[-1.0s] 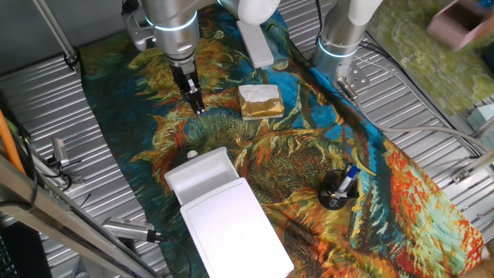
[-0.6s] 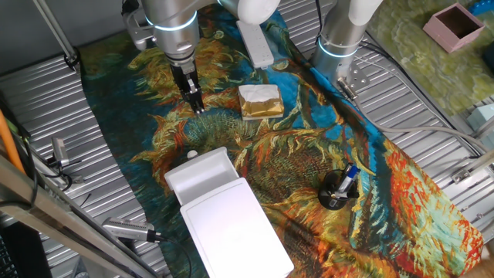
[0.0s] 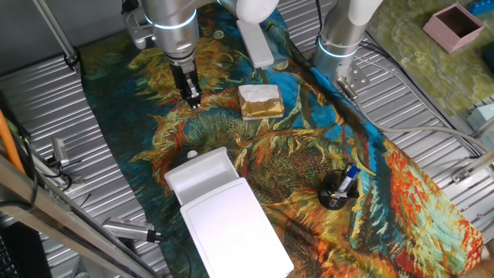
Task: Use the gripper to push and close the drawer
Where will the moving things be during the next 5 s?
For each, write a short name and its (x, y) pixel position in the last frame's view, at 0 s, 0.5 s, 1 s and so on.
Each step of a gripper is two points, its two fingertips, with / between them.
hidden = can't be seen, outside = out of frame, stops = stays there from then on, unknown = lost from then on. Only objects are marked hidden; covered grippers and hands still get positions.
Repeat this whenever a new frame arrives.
gripper: (195, 109)/(187, 94) (192, 103)/(191, 101) (191, 102)/(191, 102) (191, 102)/(191, 102) (191, 102)/(191, 102) (178, 99)/(178, 99) (156, 89)/(156, 89) (148, 84)/(148, 84) (153, 105)/(153, 105) (167, 127)/(167, 127) (176, 140)/(176, 140)

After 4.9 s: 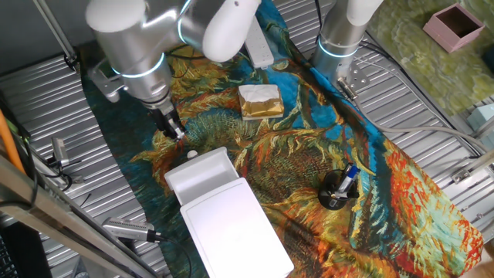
white plastic drawer: (219, 203) (219, 203) (219, 203) (219, 203) (219, 203) (219, 203) (219, 203) (219, 203) (219, 203) (222, 209) (230, 224)
gripper: (176, 140)/(176, 140) (167, 146)/(167, 146) (163, 150)/(163, 150) (164, 151)/(164, 151) (165, 150)/(165, 150) (165, 150)/(165, 150) (165, 149)/(165, 149) (165, 157)/(165, 157) (170, 163)/(170, 163) (176, 171)/(176, 171) (186, 187)/(186, 187)

